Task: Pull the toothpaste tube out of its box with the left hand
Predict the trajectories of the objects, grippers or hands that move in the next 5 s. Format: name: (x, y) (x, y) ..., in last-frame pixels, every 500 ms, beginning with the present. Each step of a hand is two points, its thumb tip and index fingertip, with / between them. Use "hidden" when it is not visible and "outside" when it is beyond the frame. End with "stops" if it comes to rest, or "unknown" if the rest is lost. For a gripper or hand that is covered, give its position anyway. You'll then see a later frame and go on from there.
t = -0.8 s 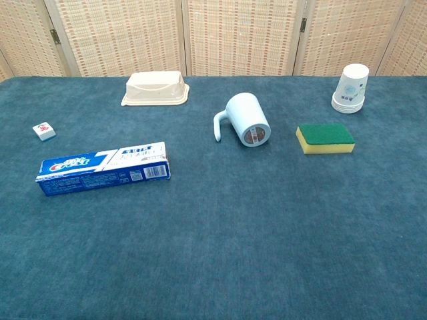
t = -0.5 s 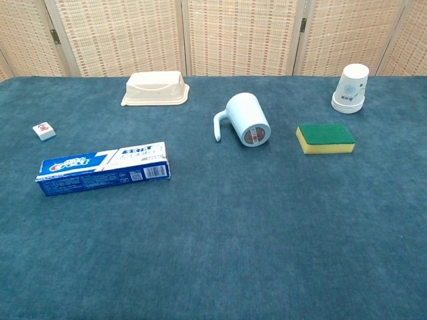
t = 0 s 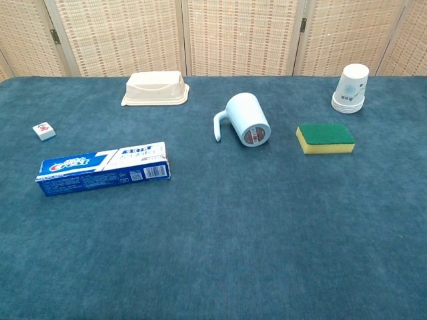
blue and white toothpaste box: (103, 169) (103, 169) (103, 169) (103, 169) (103, 169) (102, 169) (83, 165) (65, 149) (56, 123) (42, 96) (17, 50)
left robot hand: outside (0, 199)/(19, 135) (30, 203)/(62, 143) (42, 195)/(69, 142) (57, 191)/(79, 148) (61, 190)/(74, 156) (38, 179)/(56, 146) (15, 149)/(43, 115) (5, 109)/(44, 76) (2, 76)/(31, 37) outside

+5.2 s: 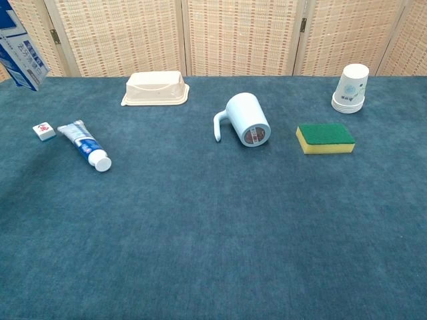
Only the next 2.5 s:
blue and white toothpaste box: (5, 28) (26, 60) (15, 111) (1, 147) stops
blue toothpaste tube with white cap: (85, 145) (58, 157) stops

